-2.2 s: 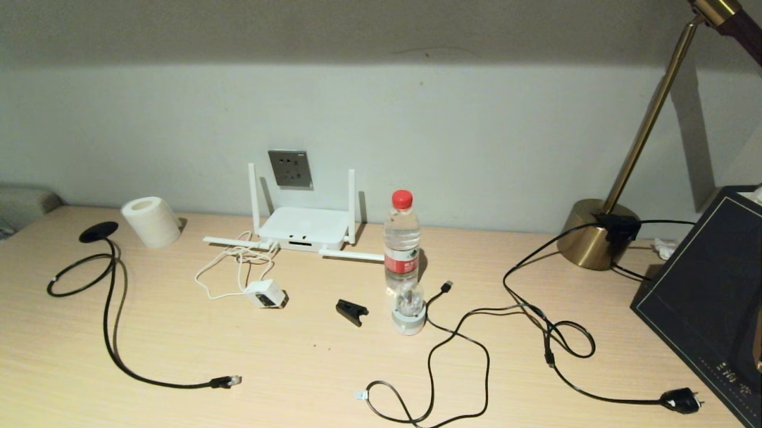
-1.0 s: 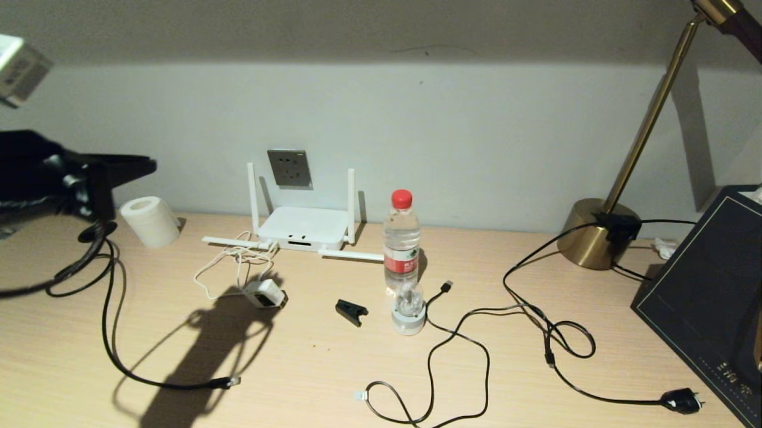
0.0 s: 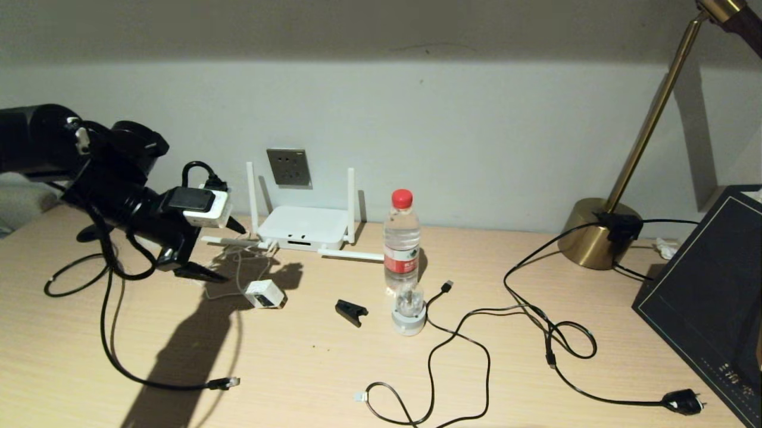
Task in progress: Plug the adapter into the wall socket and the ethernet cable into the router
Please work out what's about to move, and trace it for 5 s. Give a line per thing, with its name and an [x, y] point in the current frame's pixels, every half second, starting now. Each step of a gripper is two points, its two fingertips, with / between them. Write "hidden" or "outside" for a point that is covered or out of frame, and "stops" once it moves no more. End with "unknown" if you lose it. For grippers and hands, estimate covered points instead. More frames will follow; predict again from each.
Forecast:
white power adapter: [265, 294] [265, 294] [265, 294] [265, 294] [265, 293] [266, 276] [254, 240] [212, 181] [262, 179] [267, 194] [264, 206]
robot's left gripper: [245, 227]/[233, 274] [263, 245]/[246, 294] [277, 262]/[257, 310] [282, 266]/[262, 314] [276, 278]/[267, 300] [277, 283]/[273, 294] [247, 231]/[246, 243] [211, 174]/[218, 180] [258, 176]/[268, 179] [263, 179]/[274, 182] [261, 205]/[272, 208]

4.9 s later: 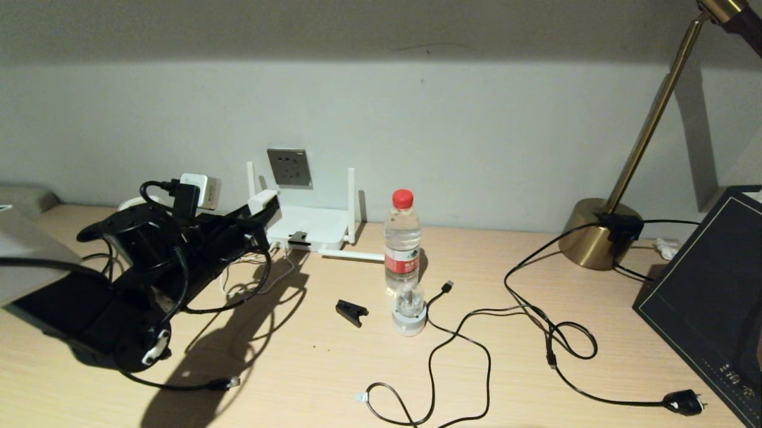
white power adapter: [264, 207] [263, 202] [263, 204] [261, 201] [261, 193] [264, 189] [263, 180] [267, 179] [270, 179] stops
robot's left gripper: [263, 203]/[274, 206] [263, 203]/[275, 206] [258, 200]/[269, 203] [264, 202]/[274, 204] [261, 188]/[272, 190] [262, 186]/[272, 188] [263, 173]/[273, 175] [265, 176]/[275, 178] [269, 176]/[279, 179] stops

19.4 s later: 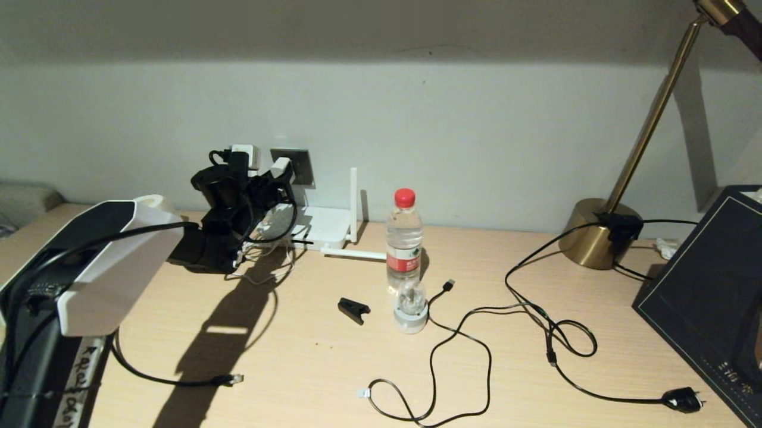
robot's left gripper: [284, 163]/[294, 164] [284, 160]/[294, 160] [284, 160]/[295, 161] [284, 161]/[294, 162] [283, 163]/[294, 164] [281, 161]/[302, 163] [270, 156]/[305, 158] [253, 128]/[298, 135] [226, 139]/[279, 170] [207, 268]/[232, 349] [174, 342]/outside

